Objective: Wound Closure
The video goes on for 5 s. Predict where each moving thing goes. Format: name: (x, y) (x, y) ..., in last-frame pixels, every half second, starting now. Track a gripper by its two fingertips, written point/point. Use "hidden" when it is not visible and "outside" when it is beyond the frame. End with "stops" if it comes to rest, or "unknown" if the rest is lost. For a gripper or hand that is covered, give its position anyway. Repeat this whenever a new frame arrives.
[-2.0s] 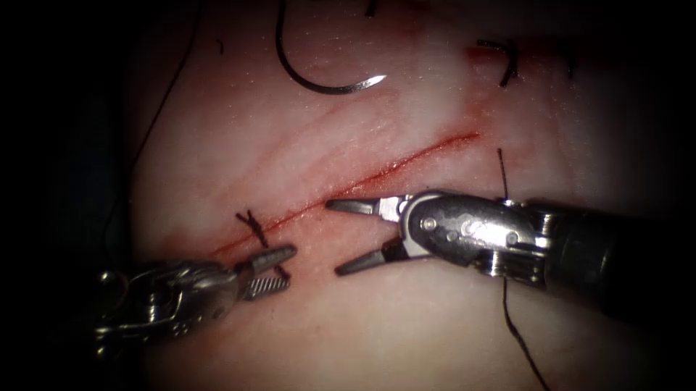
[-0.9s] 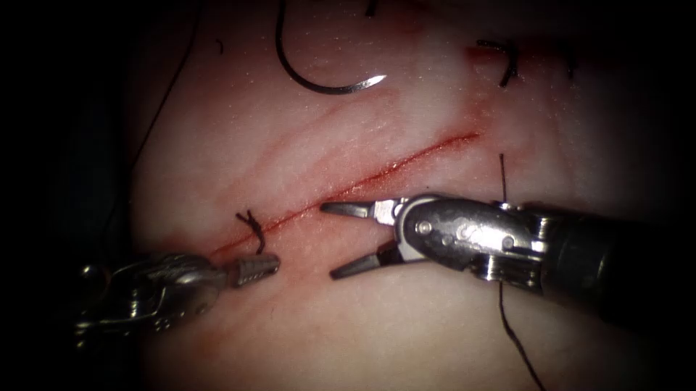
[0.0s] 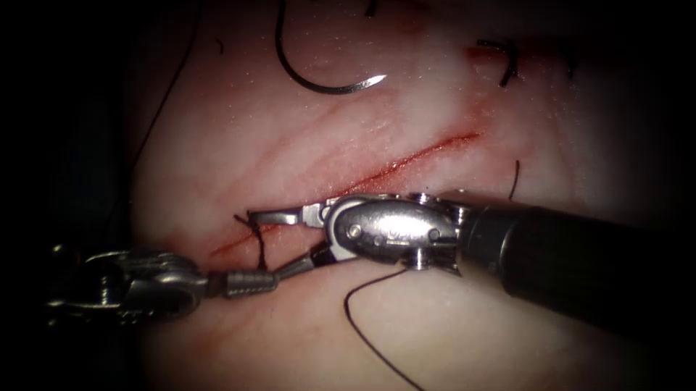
short black suture piece: (262, 274) (259, 269) (259, 272) (259, 275) (259, 278) (265, 269) (266, 267) (266, 267) (262, 270) (257, 261) (256, 261)
long black suture thread: (391, 274) (348, 255) (343, 264) (338, 272) (339, 278) (405, 304) (422, 298) (430, 286) (428, 287) (409, 286) (388, 283)
left gripper: (276, 278)/(276, 286) (276, 269)/(276, 279) (276, 274)/(275, 284) (275, 279)/(274, 289) (273, 286)/(272, 294) (238, 284)/(237, 293) (251, 262)/(249, 292) (277, 261)/(270, 296) (275, 273)/(273, 282) (257, 258)/(256, 267) (254, 257)/(253, 268)
right gripper: (250, 217)/(264, 279) (208, 224)/(234, 281) (200, 242)/(231, 286) (192, 259)/(229, 290) (207, 277)/(226, 298) (210, 306)/(237, 360) (262, 257)/(277, 325) (302, 215)/(309, 287) (293, 218)/(301, 290) (261, 214)/(270, 280) (228, 217)/(242, 279)

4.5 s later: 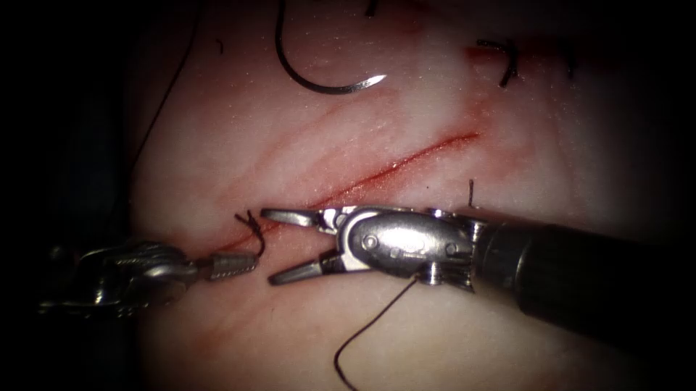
short black suture piece: (257, 261) (256, 261) (254, 261) (260, 262) (266, 263) (267, 266) (269, 257) (262, 235) (262, 246) (259, 253) (258, 256)
long black suture thread: (409, 286) (388, 283) (367, 280) (432, 277) (497, 274) (495, 274) (490, 276) (475, 280) (462, 278) (403, 278) (359, 277)
left gripper: (257, 258)/(256, 267) (254, 257)/(253, 268) (252, 256)/(251, 268) (265, 253)/(261, 282) (277, 249)/(271, 296) (283, 243)/(278, 282) (278, 253)/(278, 262) (266, 231)/(266, 239) (266, 243)/(265, 252) (263, 251)/(261, 260) (262, 253)/(260, 263)
right gripper: (261, 214)/(270, 280) (228, 217)/(242, 279) (195, 220)/(214, 278) (261, 205)/(275, 268) (327, 190)/(335, 257) (323, 189)/(331, 257) (317, 193)/(326, 260) (300, 201)/(309, 267) (286, 203)/(294, 268) (243, 208)/(255, 271) (207, 221)/(226, 278)

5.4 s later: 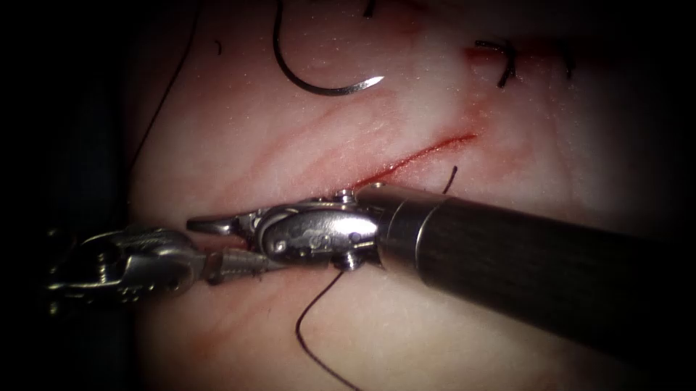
short black suture piece: (258, 261) (258, 264) (258, 272) (256, 273) (251, 247) (246, 206) (241, 165) (232, 154) (221, 152) stops
long black suture thread: (337, 277) (343, 273) (343, 276) (354, 277) (361, 276) stops
left gripper: (266, 260)/(264, 268) (264, 262)/(262, 273) (264, 272)/(261, 282) (263, 271)/(260, 281) (260, 242)/(261, 258) (258, 199)/(262, 226) (255, 156)/(263, 193) (268, 117)/(280, 159) (285, 79)/(301, 125) (311, 60)/(328, 108) (344, 53)/(358, 103)
right gripper: (187, 225)/(210, 279) (179, 223)/(207, 277) (196, 258)/(213, 282) (194, 247)/(213, 285) (238, 200)/(256, 258) (320, 149)/(332, 214) (402, 98)/(407, 171) (435, 83)/(435, 157) (455, 76)/(452, 151) (468, 73)/(463, 147) (475, 70)/(470, 144)

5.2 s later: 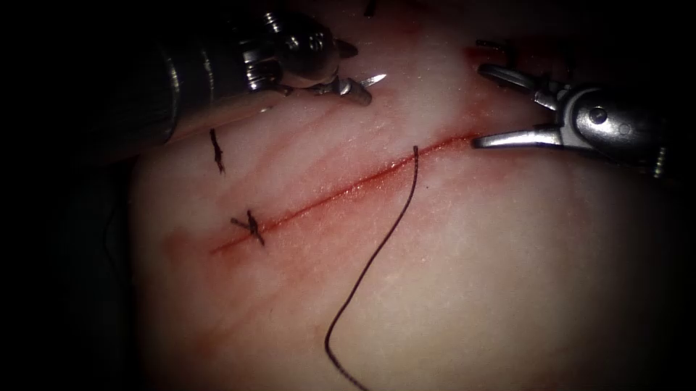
curved suture needle with thread: (310, 81) (293, 89) (276, 96) (269, 123) (281, 161) (284, 170) (286, 174) (287, 177) (295, 172) (304, 165) (310, 158)
left gripper: (357, 50)/(370, 101) (337, 78)/(345, 117) (318, 107)/(320, 133) (306, 155)/(304, 175) (313, 218)/(310, 234) (314, 230)/(311, 247) (314, 236)/(310, 253) (313, 241)/(309, 258) (314, 213)/(311, 260) (312, 204)/(310, 267) (306, 235)/(306, 285)
right gripper: (478, 70)/(473, 142) (462, 64)/(456, 132) (445, 59)/(439, 122) (402, 65)/(400, 118) (340, 83)/(343, 130) (301, 93)/(306, 139) (280, 106)/(284, 152) (259, 118)/(263, 166) (263, 122)/(268, 152) (270, 117)/(275, 134) (275, 104)/(278, 123)

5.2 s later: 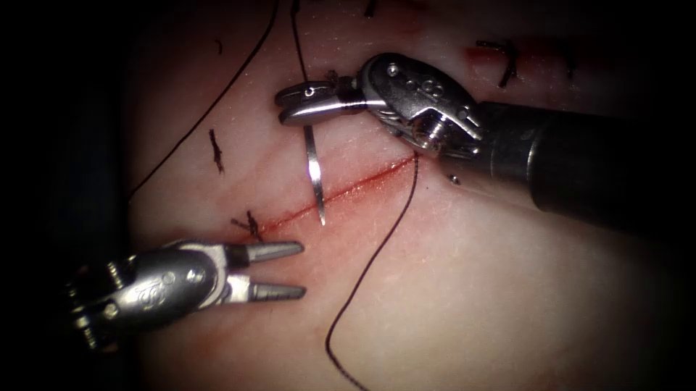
curved suture needle with thread: (312, 155) (293, 141) (288, 126) (284, 131) (283, 147) (278, 169) (300, 193) (326, 209) (318, 211) (304, 218) (307, 223)
short black suture piece: (216, 151) (216, 151) (216, 151) (216, 151) (216, 151) (215, 151) (224, 158) (231, 168) (227, 174) (229, 177) (232, 183)
long black suture thread: (362, 274) (362, 274) (362, 274) (362, 274) (361, 275) (359, 275) (427, 280) (506, 281) (488, 280) (434, 289) (428, 293)
left gripper: (303, 248)/(304, 292) (296, 239)/(304, 275) (315, 243)/(325, 280) (311, 242)/(322, 279) (308, 240)/(319, 277) (307, 240)/(318, 278) (304, 241)/(315, 277) stops
right gripper: (276, 99)/(280, 118) (254, 100)/(259, 122) (250, 102)/(257, 124) (245, 108)/(251, 130) (245, 127)/(251, 148) (242, 146)/(248, 165) (268, 169)/(274, 187) (297, 189)/(303, 207) (291, 195)/(296, 214) (279, 201)/(284, 219) (281, 208)/(286, 226)

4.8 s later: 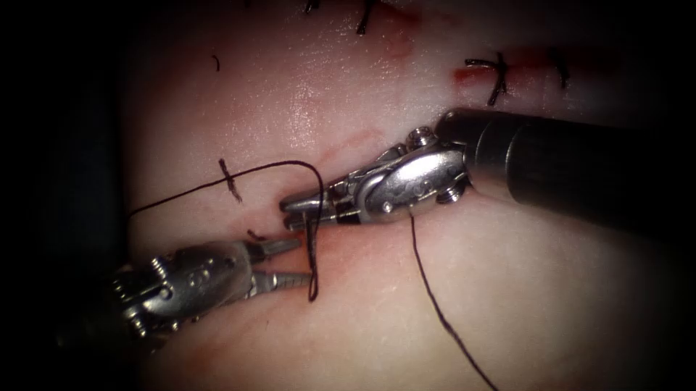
curved suture needle with thread: (304, 222) (310, 225) (310, 225) (311, 229) (309, 236) (305, 240) (302, 245) (300, 253) (298, 263) (299, 286) (315, 306)
short black suture piece: (231, 180) (234, 188) (234, 194) (234, 202) (232, 211) (230, 218) (228, 225) (228, 230) (228, 234) (234, 237) (246, 234)
long black suture thread: (430, 291) (426, 295) (427, 298) (434, 301) (437, 302) (422, 305) (408, 308) (403, 309) (400, 309) (403, 317) (443, 326)
left gripper: (300, 243)/(312, 280) (301, 244)/(313, 280) (301, 244)/(312, 281) (296, 247)/(304, 283) (237, 234)/(248, 272) (241, 235)/(252, 273) stops
right gripper: (281, 205)/(285, 223) (282, 213)/(287, 230) (286, 215)/(290, 234) (287, 219)/(291, 239) (286, 227)/(290, 247) (283, 231)/(287, 251) (279, 235)/(284, 255) (277, 242)/(282, 262) (274, 250)/(280, 269) (276, 272)/(281, 289) (291, 293)/(298, 308)

